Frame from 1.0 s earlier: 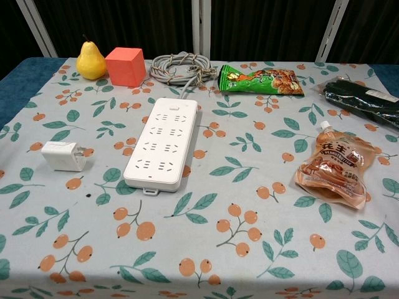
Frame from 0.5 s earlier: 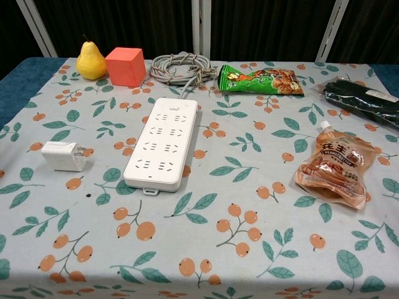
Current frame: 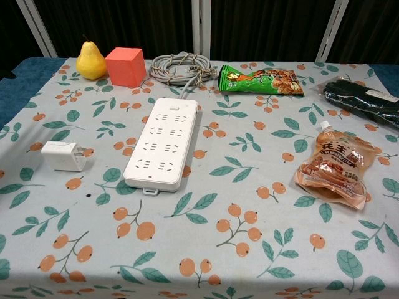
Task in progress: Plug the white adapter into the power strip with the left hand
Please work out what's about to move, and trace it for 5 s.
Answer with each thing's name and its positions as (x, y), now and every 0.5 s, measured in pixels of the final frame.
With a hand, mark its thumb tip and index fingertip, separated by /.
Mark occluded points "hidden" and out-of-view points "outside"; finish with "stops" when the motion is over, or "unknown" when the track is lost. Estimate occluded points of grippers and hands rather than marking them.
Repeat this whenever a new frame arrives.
white adapter: (64, 156) (64, 156) (88, 157) (99, 157) (100, 157) (100, 157) (100, 156) (102, 133) (145, 90) (150, 113) (150, 113)
five-fingered robot hand: (0, 134)/(16, 77) (39, 149)/(62, 97) (66, 148)/(90, 94) (72, 149)/(99, 94) (70, 161)/(97, 119) (89, 164)/(106, 137) (98, 162)/(110, 144) (102, 138)/(112, 123) (147, 94)/(157, 81) (153, 117)/(165, 104) (153, 117)/(165, 104)

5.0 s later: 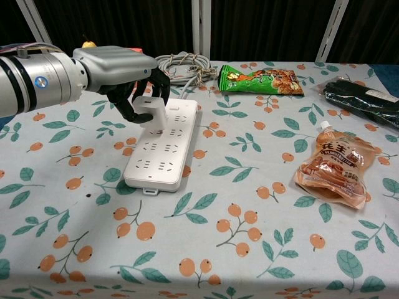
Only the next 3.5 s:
white adapter: (150, 113) (151, 115) (148, 114) (150, 117) (150, 118) (150, 119) (147, 121) (144, 121)
five-fingered robot hand: (153, 117)/(165, 104) (153, 118)/(165, 106) (150, 118)/(162, 106) (153, 123)/(166, 110) (154, 125)/(165, 112) (153, 128)/(165, 115) (150, 129)/(162, 112) (147, 127)/(157, 105)

